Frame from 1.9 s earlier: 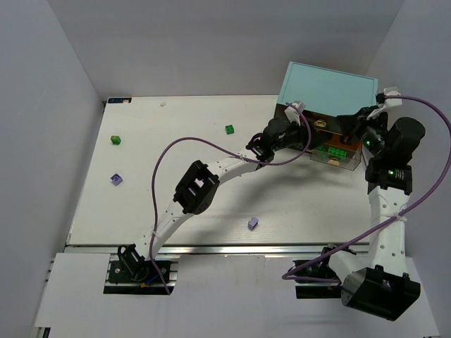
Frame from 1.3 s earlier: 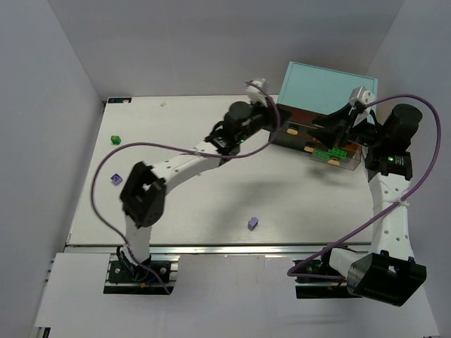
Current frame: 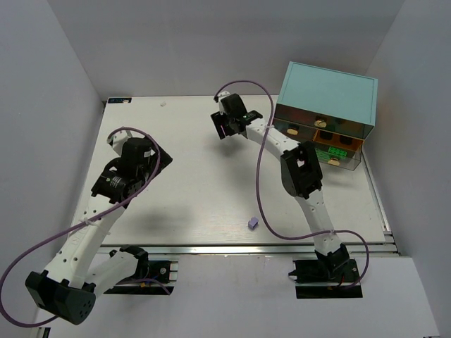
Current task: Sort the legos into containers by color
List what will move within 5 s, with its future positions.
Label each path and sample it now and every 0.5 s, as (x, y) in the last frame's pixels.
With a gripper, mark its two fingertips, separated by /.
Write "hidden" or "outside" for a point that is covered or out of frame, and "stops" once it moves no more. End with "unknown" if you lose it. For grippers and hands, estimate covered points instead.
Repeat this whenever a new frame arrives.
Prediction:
green lego brick: hidden hidden hidden (287, 123) hidden hidden (331, 154) stops
green lego brick: hidden hidden hidden (116, 140) (116, 140) (116, 140) hidden hidden (116, 140) (116, 140) (125, 138)
robot's left gripper: (149, 171)/(167, 156) (148, 175)/(166, 159) (147, 176)/(165, 160) (150, 175)/(169, 160) (145, 170)/(164, 156) (138, 169)/(156, 156) (130, 162)/(146, 147) (116, 157)/(126, 141) (115, 142)/(124, 127) (111, 143)/(117, 133) (119, 140)/(121, 135)
robot's right gripper: (222, 133)/(235, 127) (224, 131)/(235, 127) (222, 135)/(228, 132) (256, 114)/(261, 105) (309, 138)/(317, 134) (324, 145)/(332, 143) (321, 143)/(336, 138) (303, 149)/(313, 138) stops

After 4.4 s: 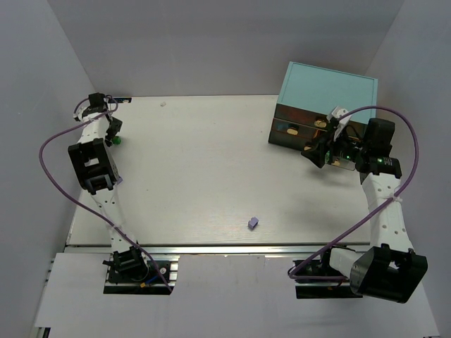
green lego brick: (116, 140) (120, 139) (178, 126) (262, 115) (303, 128) (322, 140) (324, 139) (322, 143) (320, 148) (320, 149) hidden
robot's left gripper: (110, 144)/(117, 132) (118, 140)/(120, 135) (177, 126)/(179, 122) (269, 113)/(271, 111) (310, 134)/(312, 133) (321, 141)/(323, 140) (322, 137)/(325, 136) (319, 140)/(323, 139) (315, 138)/(325, 137) (299, 114)/(299, 114) (207, 157)/(221, 154)
robot's right gripper: (302, 151)/(311, 140) (302, 151)/(312, 140) (314, 135)/(314, 135) (334, 124)/(334, 124) (348, 115)/(351, 115) (349, 117)/(352, 117) (348, 123)/(351, 123) (347, 125)/(350, 125) (340, 126)/(345, 126) (317, 140)/(317, 140) (320, 161)/(320, 161)

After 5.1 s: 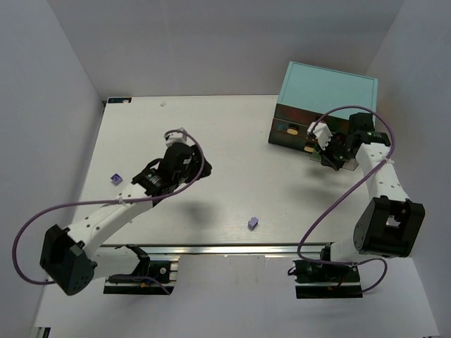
small transparent drawer: (336, 153) (338, 143) stops
robot's left gripper: (195, 170)/(210, 165) (182, 175)/(198, 167) (179, 178)/(195, 170) (195, 176)/(210, 169) (259, 157)/(264, 153) (287, 143)/(292, 135) (295, 155)/(301, 146) (300, 152)/(305, 143) (303, 153)/(308, 144) stops
robot's right gripper: (322, 164)/(322, 164) (329, 154)/(329, 154) (332, 146)/(332, 146) (310, 163)/(316, 155) (310, 158)/(312, 157) (328, 143)/(328, 143) (338, 139)/(338, 139) stops

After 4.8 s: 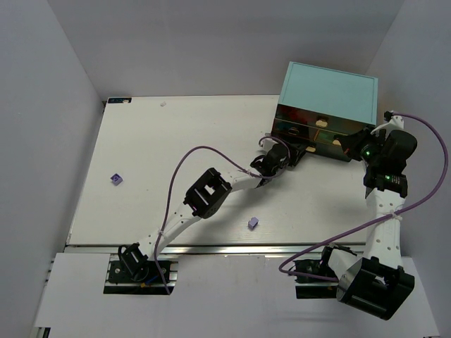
robot's left gripper: (305, 152)/(308, 146) (304, 153)/(307, 146) (306, 150)/(307, 146) (301, 153)/(302, 151) (300, 160)/(303, 153) (311, 146)/(314, 139) (305, 157)/(310, 148) (308, 154)/(312, 145) (308, 151)/(310, 146) (307, 151)/(309, 147) (304, 158)/(305, 154)

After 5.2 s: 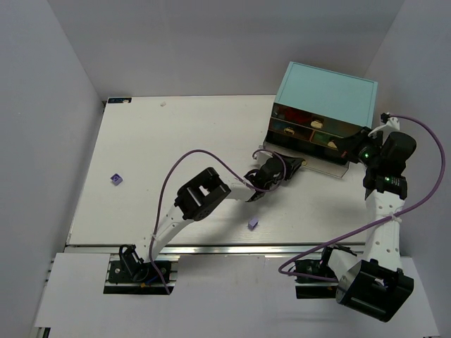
purple lego brick: (253, 223) (253, 223) (253, 223) (253, 223) (253, 223) (252, 222) hidden hidden (292, 144) (295, 151) (296, 153)
robot's left gripper: (299, 163)/(301, 159) (292, 170)/(298, 160) (276, 162)/(276, 162) (210, 155)/(225, 147) (158, 182)/(178, 172) (133, 190)/(152, 177) (117, 185)/(130, 168) (113, 182)/(124, 164) (111, 185)/(122, 166) (109, 183)/(119, 165) (112, 185)/(122, 167)
robot's right gripper: (336, 140)/(336, 140) (313, 148)/(323, 144) (307, 160)/(308, 158) (284, 209)/(280, 192) (262, 223)/(251, 206) (252, 224)/(247, 218) (253, 208)/(252, 203) (278, 157)/(281, 152) (292, 142)/(296, 138) (290, 143)/(298, 134) (283, 135)/(294, 119)

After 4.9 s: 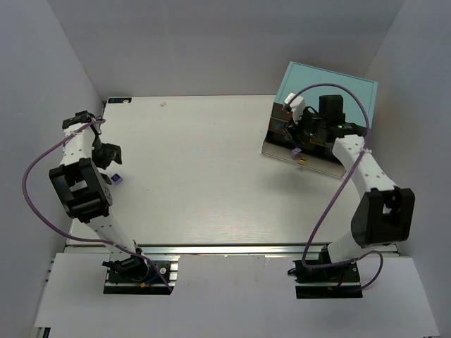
purple lego brick: (116, 180) (116, 180) (118, 177) (186, 151) (248, 133) (274, 132) (271, 143) (268, 147) (268, 147) hidden hidden
robot's left gripper: (110, 184)/(119, 165) (110, 181)/(122, 165) (116, 182)/(122, 175) (154, 167)/(158, 161) (255, 127)/(260, 124) (275, 136)/(280, 132) (274, 135)/(283, 130) (267, 131)/(267, 131) (202, 155)/(221, 152) (192, 165)/(211, 161) (191, 165)/(211, 161)
robot's right gripper: (285, 137)/(294, 125) (283, 142)/(293, 126) (284, 143)/(295, 128) (297, 139)/(297, 139) (308, 129)/(308, 129) (317, 125)/(317, 125) (316, 130)/(316, 130) (295, 161)/(295, 161) (299, 171)/(299, 171) (308, 157)/(308, 157) (307, 157)/(307, 157)

